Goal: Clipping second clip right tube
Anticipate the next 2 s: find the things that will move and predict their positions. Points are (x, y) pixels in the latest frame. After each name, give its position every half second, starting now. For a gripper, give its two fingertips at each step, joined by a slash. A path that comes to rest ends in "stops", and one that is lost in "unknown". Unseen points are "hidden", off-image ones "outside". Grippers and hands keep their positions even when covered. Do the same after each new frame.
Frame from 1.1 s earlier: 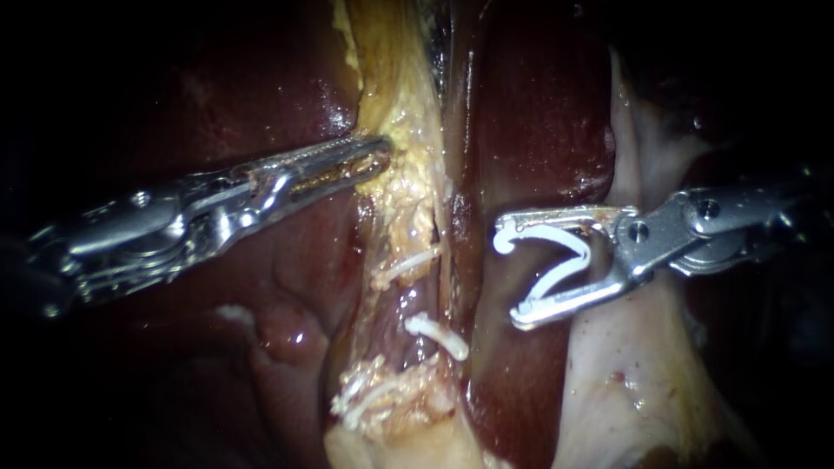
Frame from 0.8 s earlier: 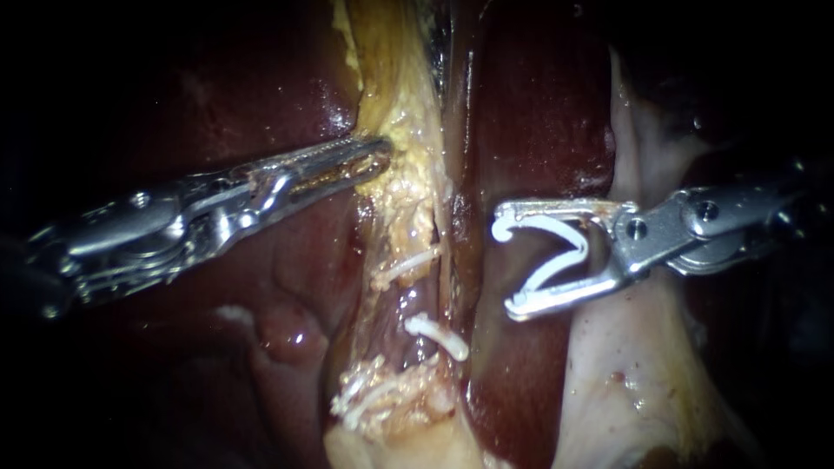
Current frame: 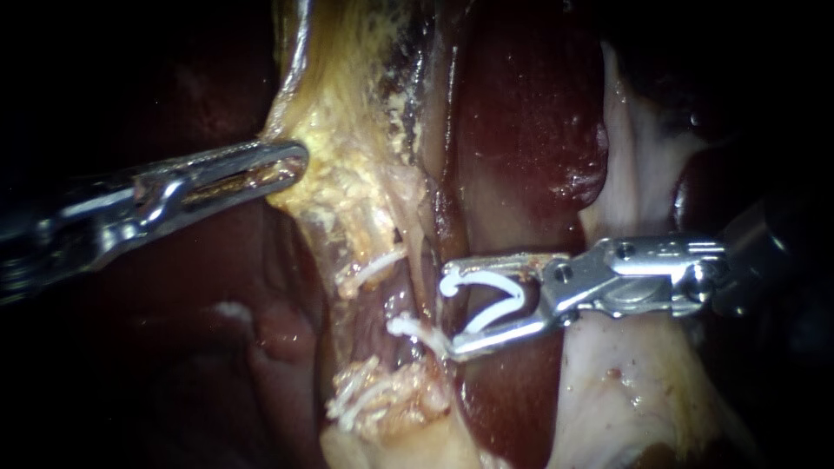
white plastic surgical clip: (482, 302) (459, 302) (426, 304) (409, 310) (399, 314)
left gripper: (302, 149)/(302, 169) (288, 156)/(287, 177) stops
right gripper: (444, 270)/(451, 353) (426, 274)/(429, 348) (396, 278)/(395, 349) (377, 290)/(378, 351) (366, 297)/(367, 352)

